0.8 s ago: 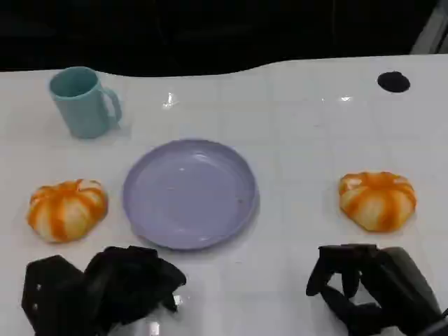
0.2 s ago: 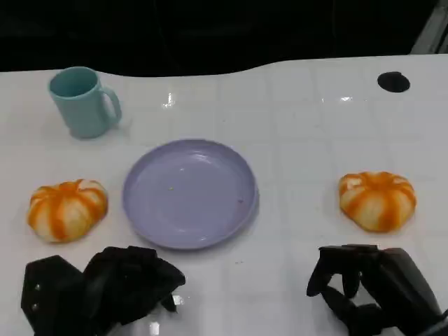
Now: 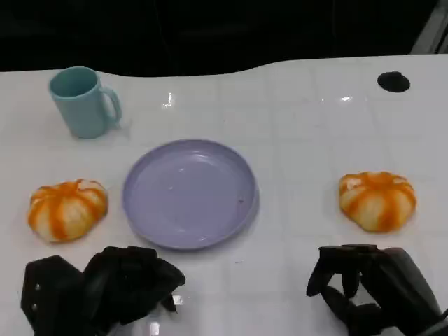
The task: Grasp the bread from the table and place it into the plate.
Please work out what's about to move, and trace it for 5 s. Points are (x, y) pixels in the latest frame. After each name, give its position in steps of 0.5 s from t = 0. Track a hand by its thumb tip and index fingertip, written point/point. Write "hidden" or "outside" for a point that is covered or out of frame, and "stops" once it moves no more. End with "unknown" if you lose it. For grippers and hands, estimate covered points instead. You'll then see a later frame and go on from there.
orange striped bread: (377, 201) (377, 201) (377, 201) (377, 201) (377, 201) (377, 201) (377, 201) (377, 202) (371, 194) (366, 187) (335, 175)
hand on the right: (323, 288)/(309, 295) (321, 284)/(307, 289) (323, 265)/(306, 230) (333, 247)/(318, 178) (359, 234)/(344, 151) (376, 233)/(353, 152) (372, 235)/(348, 158) (380, 233)/(359, 170) (374, 225)/(356, 172) (368, 217)/(353, 175) (339, 208)/(324, 168)

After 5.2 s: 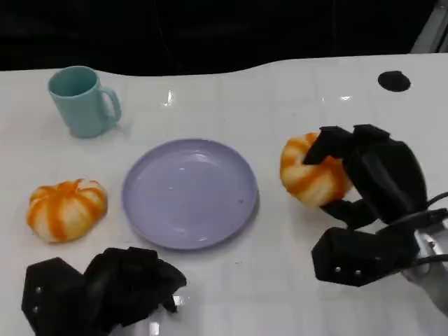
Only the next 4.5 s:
orange striped bread: (316, 169) (255, 166) (222, 173) (203, 187) (197, 203) stops
hand on the left: (175, 312)/(186, 283) (177, 312)/(187, 285) (181, 313)/(190, 286) (184, 315)/(193, 287) (185, 317)/(194, 289) (186, 317)/(196, 290) (186, 317)/(196, 290) (184, 318)/(195, 290) stops
hand on the right: (321, 205)/(305, 163) (266, 201)/(243, 160) (233, 205)/(208, 163) (212, 209)/(187, 158) (210, 215)/(185, 147) (234, 235)/(207, 159) (270, 257)/(244, 188) (296, 266)/(274, 225) (322, 276)/(304, 262) (337, 281)/(322, 285)

